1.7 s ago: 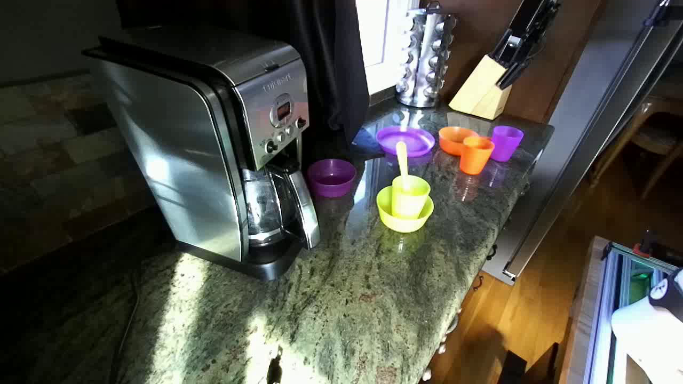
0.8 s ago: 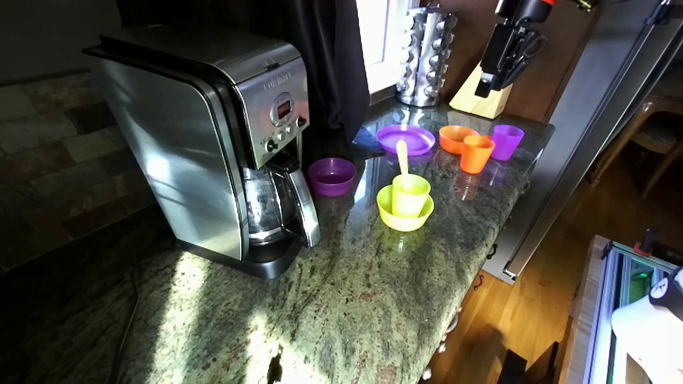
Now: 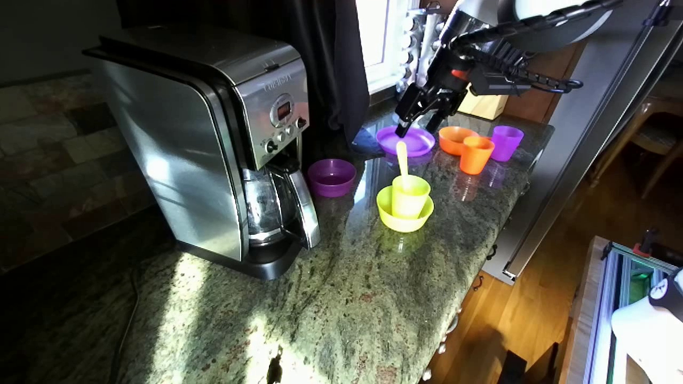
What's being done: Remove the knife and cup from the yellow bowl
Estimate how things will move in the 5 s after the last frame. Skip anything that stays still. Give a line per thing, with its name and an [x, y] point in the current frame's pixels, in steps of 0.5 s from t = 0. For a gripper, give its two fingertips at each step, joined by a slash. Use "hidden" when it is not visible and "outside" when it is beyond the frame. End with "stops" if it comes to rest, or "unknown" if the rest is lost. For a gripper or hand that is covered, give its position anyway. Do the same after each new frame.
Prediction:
yellow-green plastic knife: [404, 176] [404, 176] [404, 176] [404, 176] [404, 176] [405, 176] [406, 176] [406, 176] [409, 177] [408, 176] [404, 161]
gripper: [428, 131]/[400, 136] [423, 143]/[394, 148] [422, 143]/[393, 149] [422, 152]/[392, 159] [421, 158]/[395, 164] [411, 163]/[402, 165] [418, 160]/[396, 166] [420, 163]/[395, 170] [409, 169]/[403, 171] [406, 168]/[403, 169] [399, 147]/[396, 148]

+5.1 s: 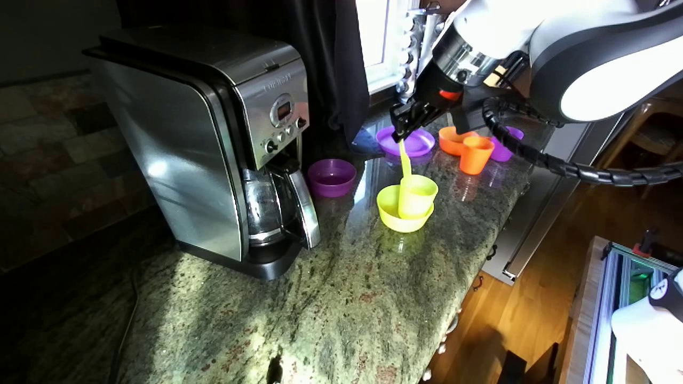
yellow-green plastic knife: [403, 156] [417, 139] [457, 132] [472, 140] [451, 158] [438, 170] [429, 187] stops
gripper: [399, 139]/[396, 140] [412, 119]/[409, 120] [453, 122]/[450, 123] [465, 132]/[463, 133] [444, 150]/[441, 151] [428, 165]/[426, 166] [423, 170]/[420, 172] [427, 165]/[412, 175] [424, 151]/[405, 165] [423, 150]/[410, 167] [423, 159]/[417, 177]

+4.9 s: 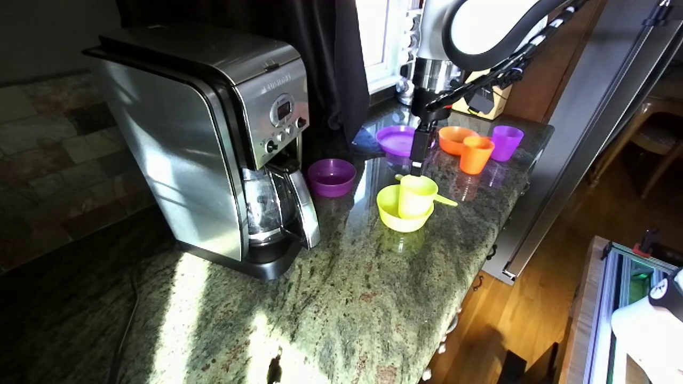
yellow-green plastic cup: [416, 197] [416, 197] [415, 199] [413, 195] [415, 178] [417, 154] [414, 144] [409, 151] [407, 157] [405, 163] [403, 169]
gripper: [423, 158]/[416, 175] [423, 171]/[421, 183] [419, 189]/[418, 190] [416, 188]/[416, 189] [417, 168]/[417, 169] [426, 141]/[425, 142] [423, 134]/[422, 135] [417, 144]/[416, 144] [420, 151]/[419, 151] [417, 156]/[416, 156] [415, 162]/[414, 163]

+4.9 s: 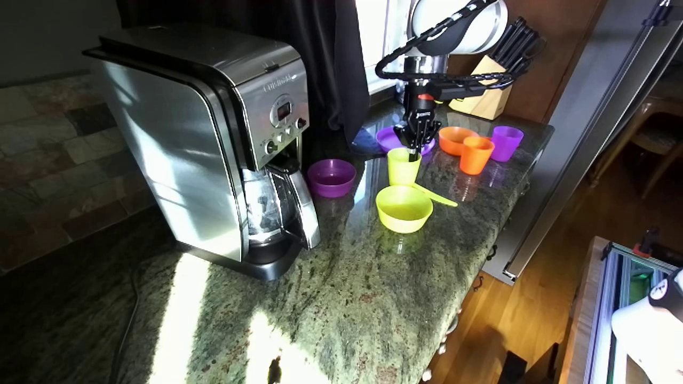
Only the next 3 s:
gripper: [416, 162]/[414, 162] [414, 166]/[413, 166] [419, 161]/[405, 165] [422, 151]/[396, 157] [420, 140]/[394, 147] [424, 129]/[401, 140] [423, 127]/[401, 137]

